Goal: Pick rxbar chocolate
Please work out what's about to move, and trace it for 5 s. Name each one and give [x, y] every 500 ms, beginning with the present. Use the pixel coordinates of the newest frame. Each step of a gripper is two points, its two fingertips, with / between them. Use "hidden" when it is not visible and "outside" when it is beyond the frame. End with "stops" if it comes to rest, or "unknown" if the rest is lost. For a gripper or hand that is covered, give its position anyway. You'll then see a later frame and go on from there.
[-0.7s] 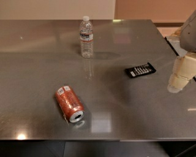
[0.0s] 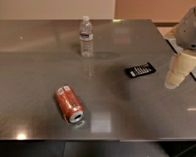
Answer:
black rxbar chocolate bar: [141, 71] [141, 71] [141, 71] [141, 71] [141, 71] [141, 71] [141, 71] [141, 72] [143, 74] [146, 72] [147, 63]
robot gripper: [169, 87]/[165, 37] [163, 79]/[157, 36] [157, 76]/[150, 39] [153, 77]/[144, 45] [150, 82]/[141, 51] [148, 83]/[140, 56] [145, 78]/[141, 63] [145, 75]/[142, 66] [148, 72]/[145, 67] [151, 67]/[148, 65] [153, 57]/[151, 55]

